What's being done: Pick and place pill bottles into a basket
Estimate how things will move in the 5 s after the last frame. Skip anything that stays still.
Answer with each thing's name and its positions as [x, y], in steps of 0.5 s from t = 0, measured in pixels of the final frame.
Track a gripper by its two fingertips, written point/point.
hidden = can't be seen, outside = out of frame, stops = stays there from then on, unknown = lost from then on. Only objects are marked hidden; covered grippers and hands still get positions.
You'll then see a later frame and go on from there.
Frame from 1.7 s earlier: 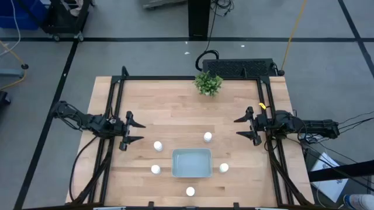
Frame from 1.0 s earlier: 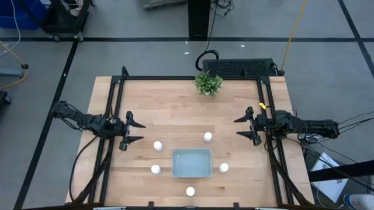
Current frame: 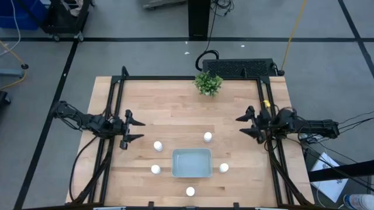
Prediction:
robot's left gripper: [145, 125]/[144, 135] [133, 116]/[129, 125] [136, 116]/[131, 125] [144, 117]/[141, 123] [146, 121]/[143, 127] stops
robot's right gripper: [237, 131]/[234, 122] [238, 118]/[234, 116] [241, 122]/[236, 118] [218, 159]/[218, 149] [220, 168]/[225, 159] [223, 167]/[228, 158] [222, 170]/[227, 161] [222, 170]/[227, 161] [223, 169]/[226, 163] [225, 168]/[227, 163] [224, 159]/[227, 154]

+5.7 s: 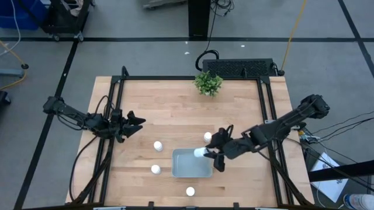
robot's right gripper: [204, 154]/[205, 148] [198, 159]/[199, 152] [200, 159]/[201, 153] [199, 160]/[201, 154] [198, 162]/[200, 155] [199, 161]/[201, 152] [201, 141]/[205, 131] [205, 133]/[211, 125] [207, 137]/[213, 129] [207, 139]/[212, 130] [202, 143]/[208, 134]

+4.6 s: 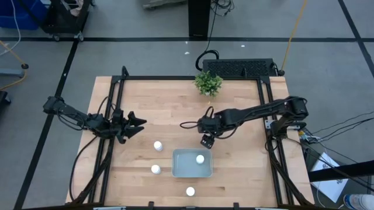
white pill bottle: [207, 137] [207, 137] hidden hidden hidden hidden hidden [200, 146] [199, 159] [197, 166] hidden
robot's right gripper: [206, 138]/[212, 130] [203, 142]/[208, 133] [204, 142]/[209, 133] [205, 142]/[210, 134] [204, 143]/[208, 136] [205, 142]/[207, 137] [205, 138]/[207, 133] [199, 148]/[200, 142] [196, 163]/[197, 157] [198, 168]/[200, 162] [203, 168]/[205, 162]

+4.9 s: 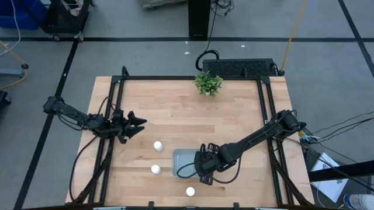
robot's left gripper: [146, 121]/[144, 127] [146, 121]/[144, 127] [146, 121]/[144, 127] [147, 121]/[144, 127] [147, 121]/[144, 128] [147, 122]/[145, 128] [148, 122]/[149, 129] [158, 130]/[161, 138] [157, 134]/[161, 142] [157, 138]/[161, 145] [157, 139]/[162, 146]
robot's right gripper: [202, 168]/[204, 162] [203, 168]/[205, 162] [203, 169]/[205, 163] [202, 172]/[204, 163] [203, 173]/[205, 163] [197, 165]/[198, 153] [191, 147]/[193, 136] [215, 132]/[215, 121] [219, 134]/[219, 123] stops

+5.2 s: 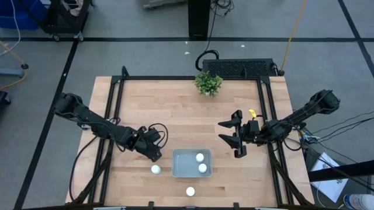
robot's left gripper: [157, 140]/[162, 147] [154, 140]/[157, 148] [145, 146]/[144, 156] [150, 143]/[148, 152] [153, 141]/[150, 149] [154, 139]/[154, 148] [145, 143]/[146, 152] [139, 145]/[141, 154] [136, 141]/[136, 150] [141, 140]/[140, 149] [144, 141]/[143, 150]

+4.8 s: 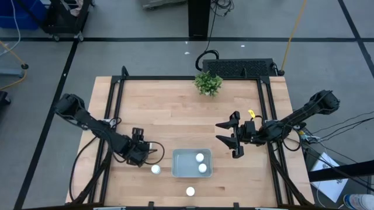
white pill bottle: [147, 146] hidden hidden hidden [152, 138] [159, 137] [162, 138] [162, 139] [161, 139] [162, 139] [171, 142]
robot's left gripper: [142, 141]/[141, 150] [146, 142]/[146, 151] [148, 142]/[148, 150] [148, 141]/[148, 147] [151, 136]/[152, 142] [161, 135]/[162, 141] [163, 135]/[164, 143] stops
robot's right gripper: [216, 135]/[216, 125] [216, 135]/[216, 125] [216, 135]/[216, 125] [215, 136]/[215, 126] [212, 136]/[212, 126] [190, 143]/[190, 132] [174, 144]/[175, 130] [166, 144]/[166, 132] [164, 146]/[164, 134] [164, 142]/[164, 137] [173, 144]/[173, 138]

